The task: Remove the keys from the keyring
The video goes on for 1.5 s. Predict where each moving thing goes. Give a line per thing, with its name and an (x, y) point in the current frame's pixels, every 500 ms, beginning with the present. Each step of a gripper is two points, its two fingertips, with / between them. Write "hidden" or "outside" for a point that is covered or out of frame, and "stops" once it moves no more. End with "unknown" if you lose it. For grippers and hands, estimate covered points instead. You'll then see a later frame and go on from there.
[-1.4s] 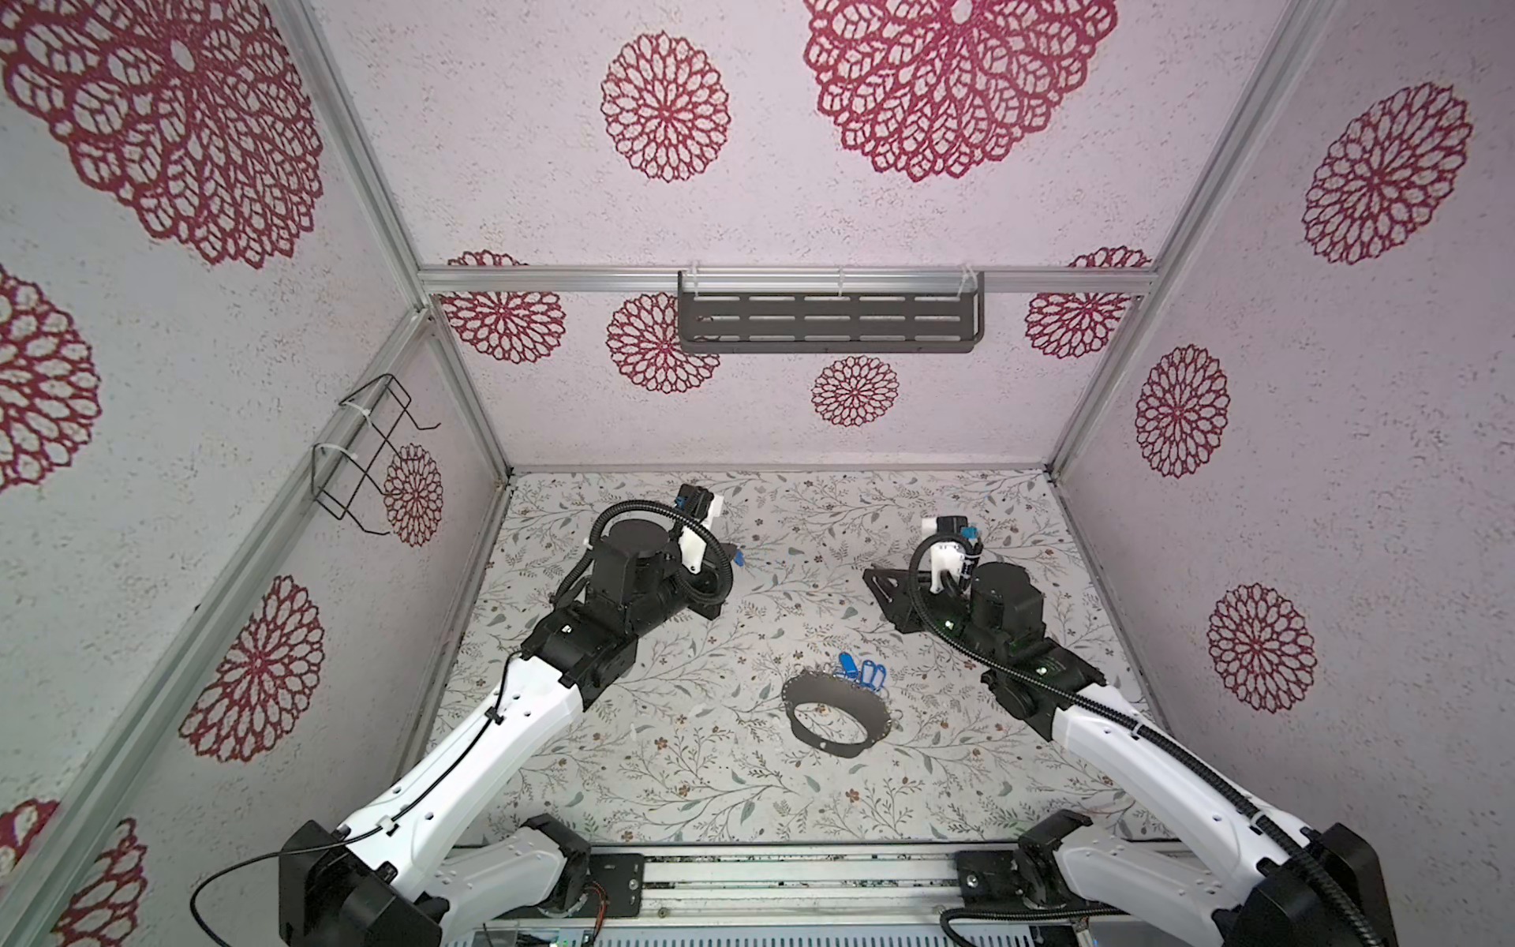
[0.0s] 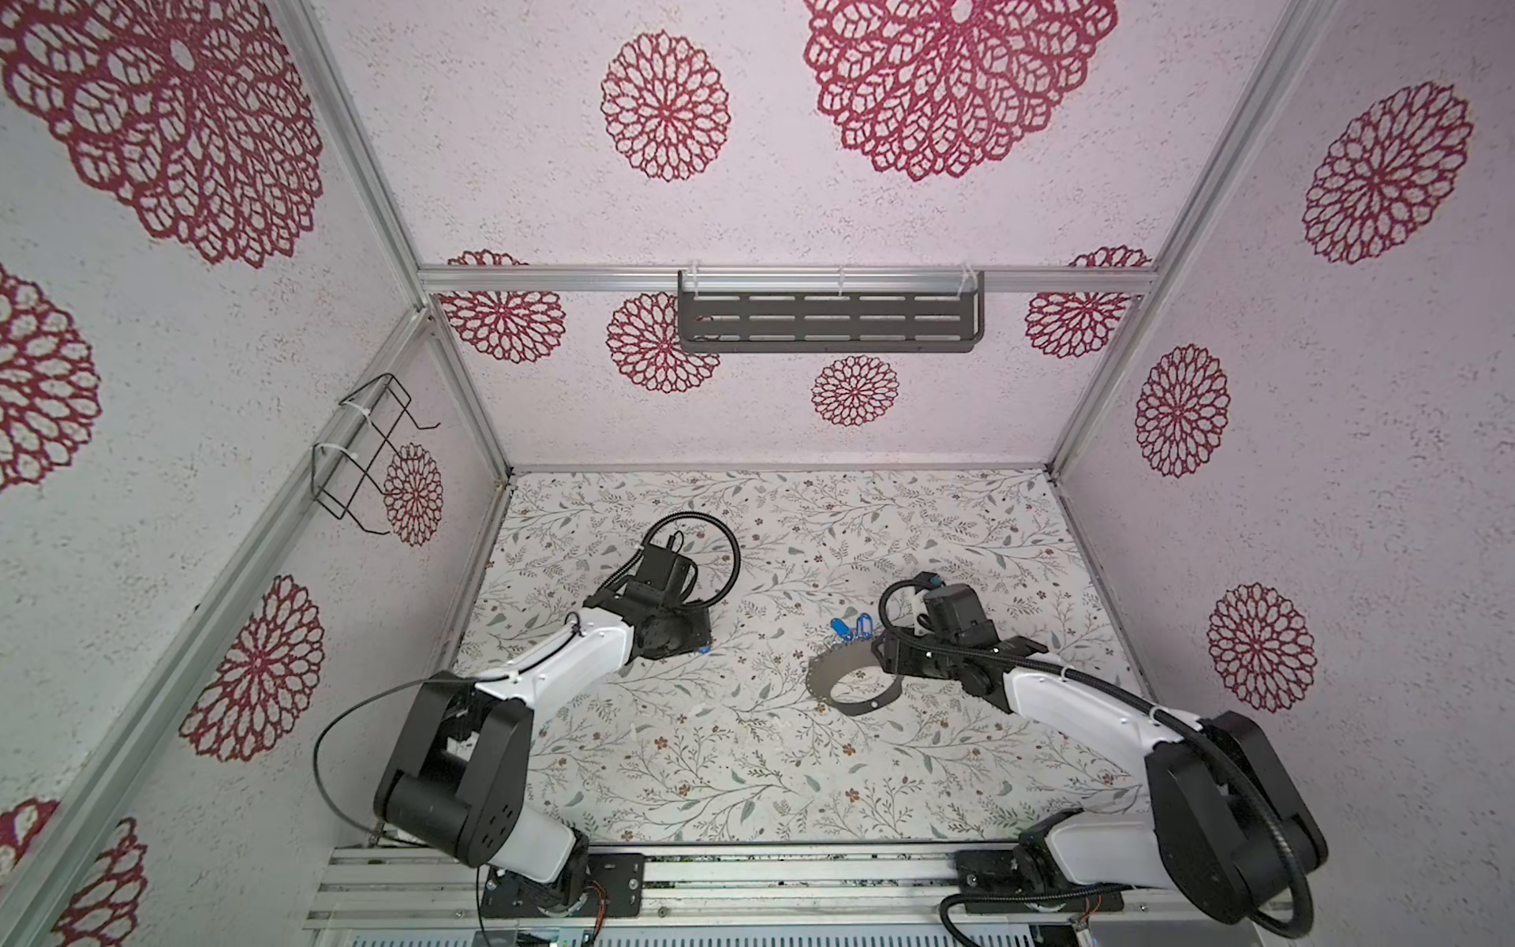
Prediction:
key with blue tag: (701, 646) (679, 634) (660, 623) (660, 623)
robot's left gripper: (700, 636)/(700, 636) (634, 593)/(692, 585) (588, 593)/(647, 589) (515, 618)/(572, 602)
robot's right gripper: (874, 649)/(902, 652) (941, 596)/(1005, 603) (992, 604)/(1057, 618) (984, 601)/(1045, 610)

